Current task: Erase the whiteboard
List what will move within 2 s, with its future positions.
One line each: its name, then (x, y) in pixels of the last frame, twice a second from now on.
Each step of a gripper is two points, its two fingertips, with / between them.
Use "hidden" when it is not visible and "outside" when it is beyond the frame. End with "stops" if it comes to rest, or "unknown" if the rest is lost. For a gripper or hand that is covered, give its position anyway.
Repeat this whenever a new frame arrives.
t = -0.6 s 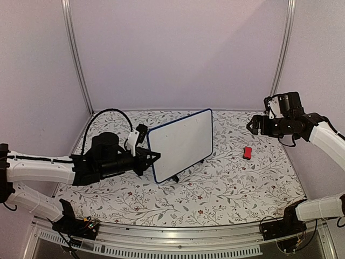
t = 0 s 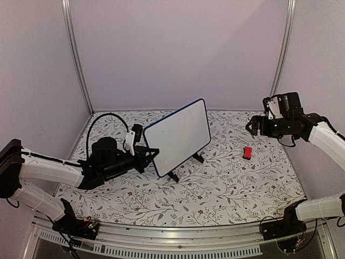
blue-framed whiteboard: (178, 138) (177, 147) (173, 151) stops
robot's left gripper: (157, 150)/(158, 150) (158, 158)/(158, 158) (147, 158)/(153, 160) (114, 139)/(128, 138) (96, 146)/(113, 142)
robot's right gripper: (246, 127)/(263, 130) (245, 130)/(262, 133) (245, 131)/(262, 134) (247, 132)/(264, 135) (252, 137)/(268, 140)

